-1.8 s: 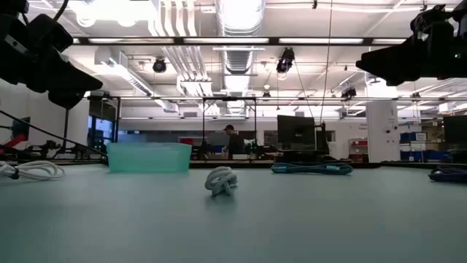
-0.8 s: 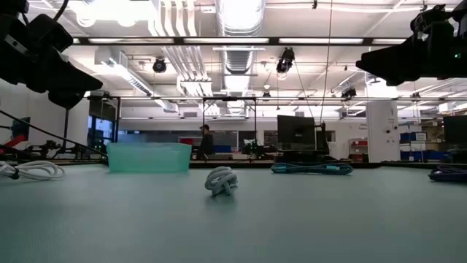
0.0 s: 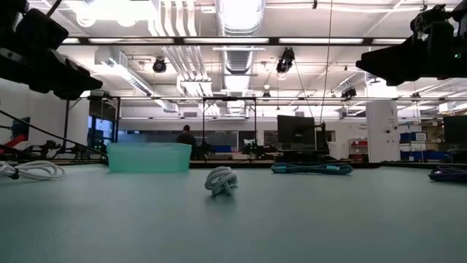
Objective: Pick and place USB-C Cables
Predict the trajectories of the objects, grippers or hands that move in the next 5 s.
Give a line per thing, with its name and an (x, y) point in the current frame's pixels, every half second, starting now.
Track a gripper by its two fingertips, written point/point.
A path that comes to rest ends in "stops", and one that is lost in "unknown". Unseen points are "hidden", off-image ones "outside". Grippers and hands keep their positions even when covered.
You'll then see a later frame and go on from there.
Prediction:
robot's left gripper: (97, 92)/(97, 92) (103, 69)/(103, 68) (109, 69)/(109, 68) (116, 61)/(116, 61) stops
robot's right gripper: (361, 71)/(356, 75) (361, 68)/(357, 81) (358, 71)/(357, 86) (355, 64)/(356, 77) (345, 60)/(346, 72) (320, 64)/(324, 73) (300, 94)/(304, 96) (299, 132)/(301, 129) (307, 163)/(308, 159) (307, 172)/(307, 168) (306, 171)/(307, 170)

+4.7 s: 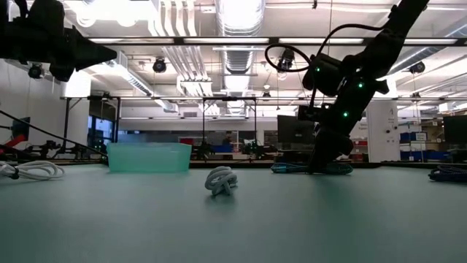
teal bundled cable: (312, 169) (312, 168) (295, 147) (274, 117) (255, 77) (248, 63) (243, 54) (240, 45) stops
robot's left gripper: (117, 59)/(117, 59) (117, 59)/(117, 59) (116, 51)/(117, 51) (117, 41)/(117, 41) (128, 30)/(128, 30) (143, 13)/(143, 13) (184, 1)/(184, 1) (218, 32)/(218, 32) (228, 36)/(228, 32) (237, 34)/(239, 23) (243, 30)/(245, 24)
robot's right gripper: (307, 172)/(307, 169) (306, 170)/(306, 170) (297, 158)/(297, 158) (266, 111)/(266, 111) (251, 73)/(252, 73) (247, 57)/(247, 58) (241, 56)/(241, 56) (239, 48)/(239, 48) stops

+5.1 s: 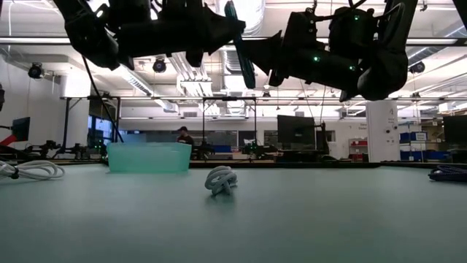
teal bundled cable: (240, 45) (240, 47) (228, 51) (216, 56) (183, 68) (151, 85) (153, 113) (154, 122) (155, 132) (155, 140) (154, 141)
robot's left gripper: (243, 29)/(244, 26) (244, 30)/(244, 29) (244, 35)/(244, 34) (228, 41)/(228, 41) (198, 62)/(198, 61) (163, 91)/(163, 91) (162, 118)/(161, 118) (163, 124)/(162, 124) (165, 135)/(165, 135) (165, 143)/(165, 143) (164, 145)/(164, 145)
robot's right gripper: (239, 48)/(239, 49) (239, 49)/(239, 51) (238, 44)/(239, 54) (247, 50)/(248, 59) (263, 48)/(262, 56) (266, 53)/(265, 58) (275, 46)/(274, 50) (278, 49)/(276, 53) stops

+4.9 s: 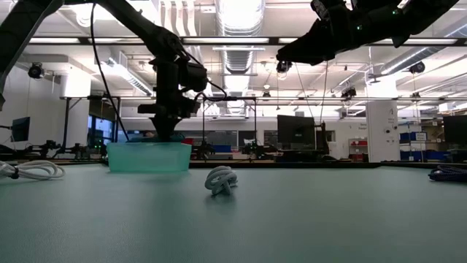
teal bundled cable: (155, 140) (153, 146) (153, 148) (151, 156) (150, 163) stops
robot's left gripper: (164, 144)/(164, 144) (163, 149)/(162, 149) (164, 150)/(164, 150) (160, 158)/(159, 159) (158, 163)/(157, 163) (159, 163)/(158, 163) (159, 163)/(158, 163) (160, 162)/(159, 163) (162, 161)/(160, 162) (165, 158)/(161, 160) (170, 136)/(168, 138)

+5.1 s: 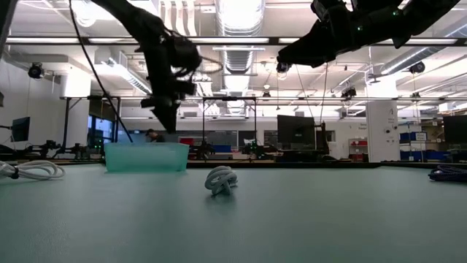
robot's left gripper: (172, 129)/(170, 131) (183, 97)/(183, 97) (175, 97)/(175, 94) (135, 111)/(138, 106) (56, 118)/(63, 112) (3, 113)/(14, 106) outside outside/(6, 125) (5, 142)/(16, 145) (2, 158)/(23, 163) (11, 174)/(33, 177)
robot's right gripper: (279, 53)/(278, 58) (279, 53)/(278, 58) (278, 50)/(277, 55) (273, 36)/(272, 39) (272, 30)/(271, 32) (272, 30)/(271, 32) (272, 31)/(271, 34) stops

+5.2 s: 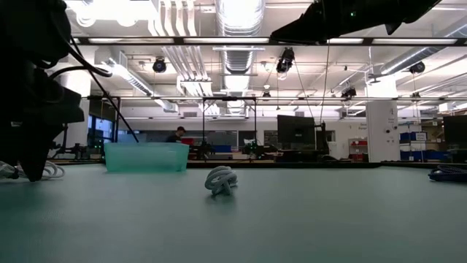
white bundled cable with black tie: (28, 170) (28, 170) (32, 165) (113, 90) (158, 22) (173, 10) (189, 14) (199, 20) (197, 35) (186, 62) (173, 91)
robot's left gripper: (11, 175)/(33, 178) (17, 178)/(28, 179) (29, 172)/(31, 172) (123, 94)/(124, 94) (169, 15)/(169, 14) (190, 1)/(189, 0) (199, 7)/(199, 6) (205, 18)/(205, 18) (204, 32)/(204, 31) (190, 73)/(190, 73) (183, 100)/(183, 100)
robot's right gripper: (273, 34)/(272, 37) (273, 35)/(272, 38) (274, 37)/(272, 40) (278, 46)/(276, 52) (279, 37)/(277, 47) (285, 6)/(280, 20) (286, 4)/(281, 18) (296, 14)/(292, 26) (320, 13)/(314, 24) stops

